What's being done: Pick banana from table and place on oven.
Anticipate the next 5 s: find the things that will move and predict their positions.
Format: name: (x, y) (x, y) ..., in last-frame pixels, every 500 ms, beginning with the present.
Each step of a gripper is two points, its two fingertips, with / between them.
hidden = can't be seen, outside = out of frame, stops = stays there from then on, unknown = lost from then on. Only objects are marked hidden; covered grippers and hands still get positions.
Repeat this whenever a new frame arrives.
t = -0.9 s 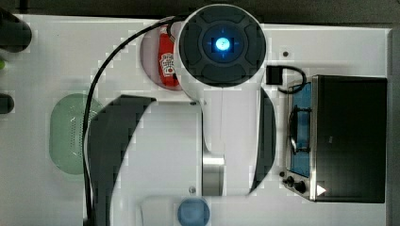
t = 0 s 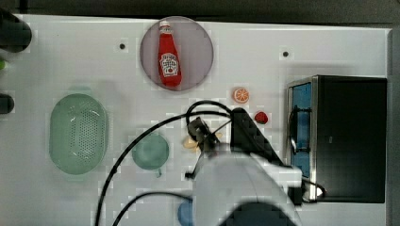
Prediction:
peeled yellow banana: (201, 141) (201, 141) (200, 140) (197, 140) (193, 139) (190, 139) stops
gripper: (229, 168)/(204, 131) (222, 154)/(205, 127) (218, 150)/(204, 128) (217, 150)/(207, 134) (212, 143)/(207, 136) (212, 137)/(206, 128) (219, 119)/(210, 106) (285, 116)/(279, 103) (355, 145)/(348, 134) (371, 154)/(361, 143) (381, 146)/(355, 125)

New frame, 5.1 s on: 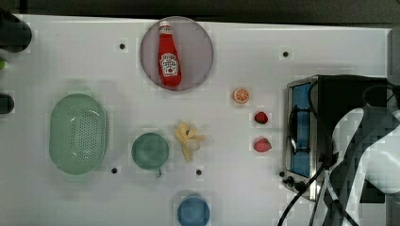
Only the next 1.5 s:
gripper: (380, 149)/(352, 126) (347, 135)/(317, 114) (250, 106)/(219, 79) (210, 130)/(174, 100)

